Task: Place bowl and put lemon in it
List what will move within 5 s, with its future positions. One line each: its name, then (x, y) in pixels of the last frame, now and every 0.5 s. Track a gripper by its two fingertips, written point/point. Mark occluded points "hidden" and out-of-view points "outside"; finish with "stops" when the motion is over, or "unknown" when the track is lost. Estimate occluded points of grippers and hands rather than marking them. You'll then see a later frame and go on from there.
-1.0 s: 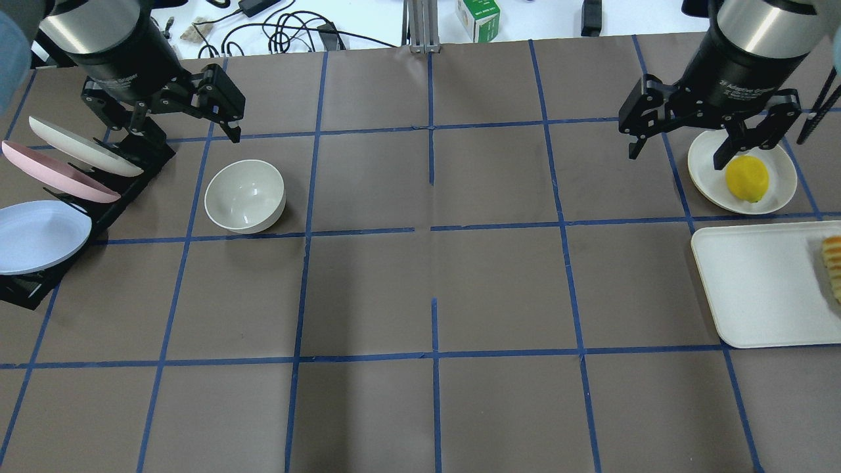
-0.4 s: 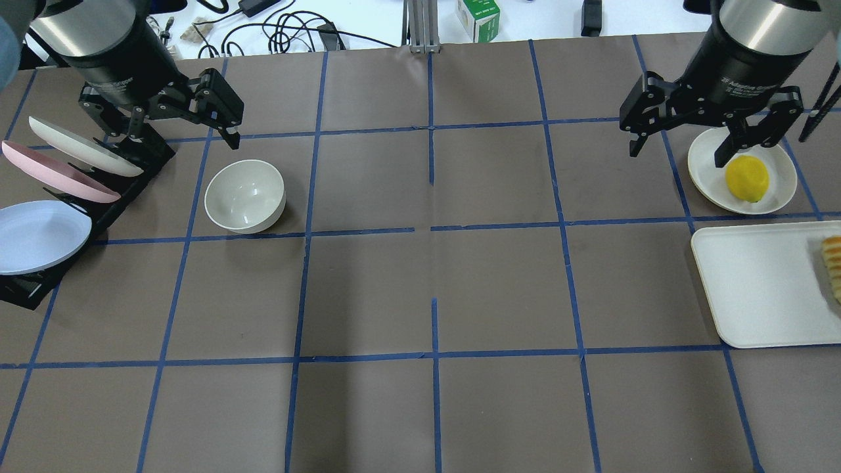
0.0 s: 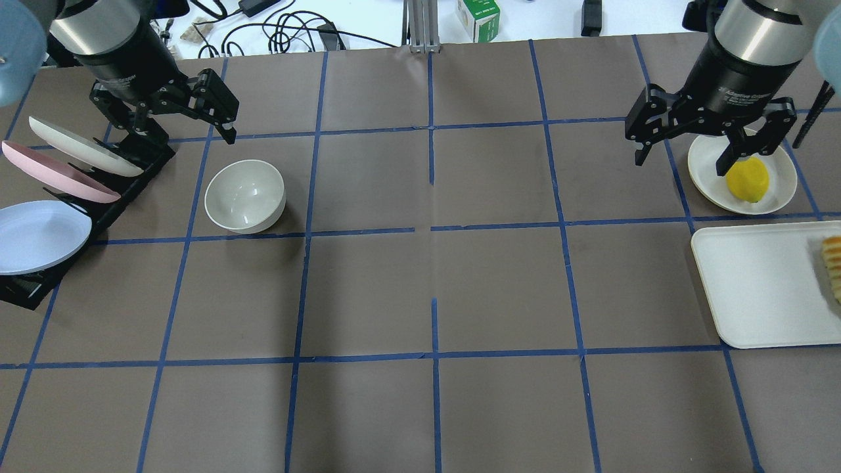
white bowl: (244, 196) (244, 196) (244, 196) (244, 196) (265, 194) (315, 191) (365, 188) (394, 192) (411, 201) (426, 209) (426, 209)
yellow lemon: (746, 177) (746, 177) (746, 177) (746, 177) (746, 172) (746, 160) (746, 147) (688, 146) (598, 150) (513, 159) (451, 188)
robot's left gripper: (169, 144)/(231, 139) (172, 166)/(220, 163) (189, 184)/(230, 181) (201, 202)/(239, 199) (217, 208)/(233, 206) (223, 199)/(223, 199) (307, 192)/(307, 192) (384, 212)/(384, 212) (394, 218)/(394, 218) (355, 198)/(389, 189) (261, 165)/(317, 160)
robot's right gripper: (642, 160)/(716, 170) (705, 140)/(770, 142) (730, 153)/(783, 146) (731, 166)/(777, 156) (720, 185)/(763, 177) (737, 178)/(767, 172) (743, 154)/(779, 150) (655, 140)/(693, 142) (565, 145)/(601, 149) (493, 156)/(527, 162) (429, 183)/(461, 187)

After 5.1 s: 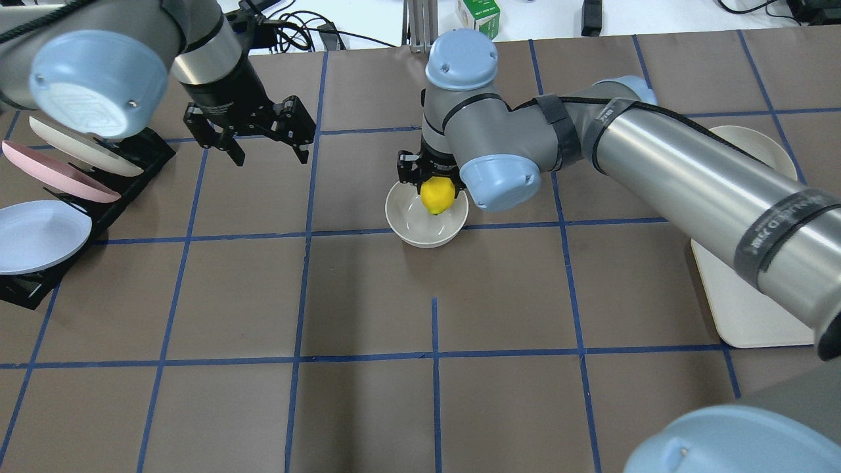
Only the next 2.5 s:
yellow lemon: (438, 194) (424, 216) stops
robot's left gripper: (246, 162)/(304, 159) (195, 156)/(260, 158) (173, 157)/(240, 155) stops
robot's right gripper: (422, 191)/(454, 195) (411, 216)/(442, 218) (409, 213)/(442, 215) (412, 186)/(462, 189) (506, 151)/(567, 159) (593, 153)/(665, 166)

